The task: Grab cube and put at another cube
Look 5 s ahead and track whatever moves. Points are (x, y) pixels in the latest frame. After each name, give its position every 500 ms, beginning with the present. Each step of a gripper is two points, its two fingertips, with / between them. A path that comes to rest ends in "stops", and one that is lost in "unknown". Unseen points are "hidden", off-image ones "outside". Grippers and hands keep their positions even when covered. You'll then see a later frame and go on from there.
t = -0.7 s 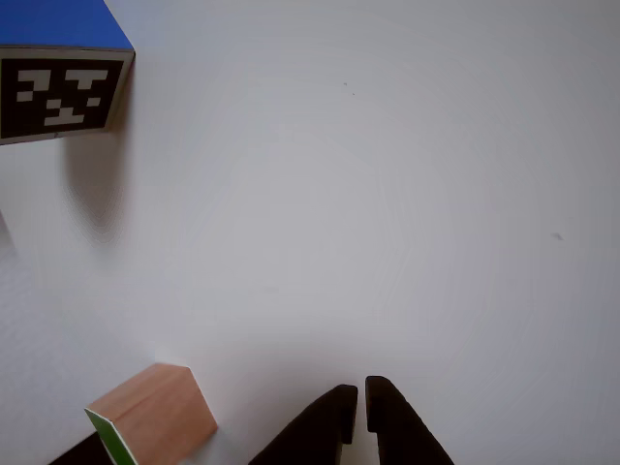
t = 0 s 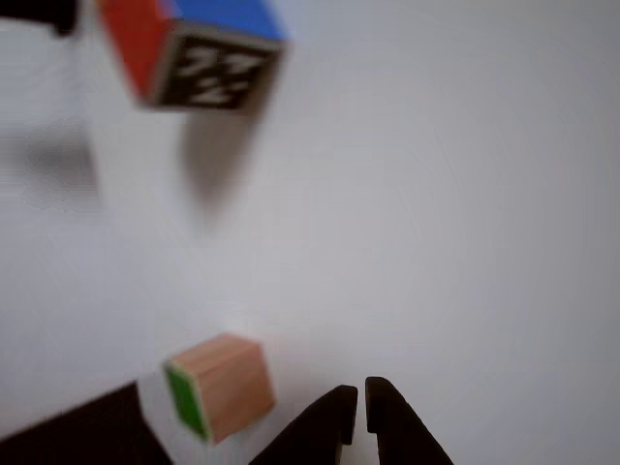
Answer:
green-topped wooden block: (221, 387) (227, 339) (234, 290) (246, 296) (263, 336) (259, 376) (261, 391) (267, 389) stops
black gripper: (351, 387)/(373, 378) (247, 387)/(374, 375) (144, 387)/(375, 373) (102, 387)/(375, 372) (100, 387)/(375, 372) (113, 385)/(375, 372) (139, 387)/(377, 373) (151, 389)/(378, 373) stops

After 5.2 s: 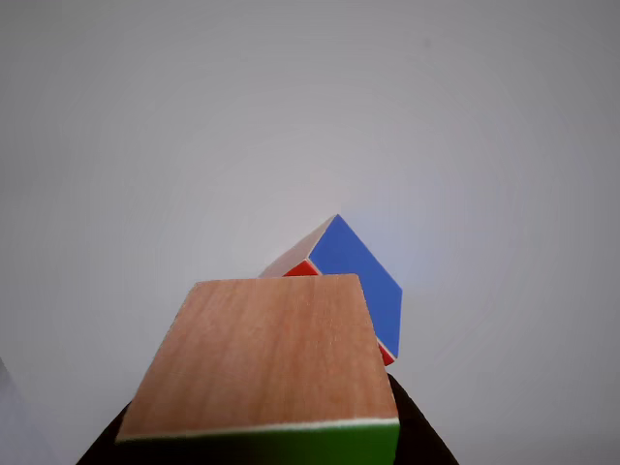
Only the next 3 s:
green-topped wooden block: (267, 389) (260, 360) (220, 212) (180, 64) hidden hidden hidden
black gripper: (151, 389)/(378, 373) (88, 389)/(375, 372) (208, 389)/(374, 375) (328, 388)/(372, 377) (351, 387)/(372, 378) stops

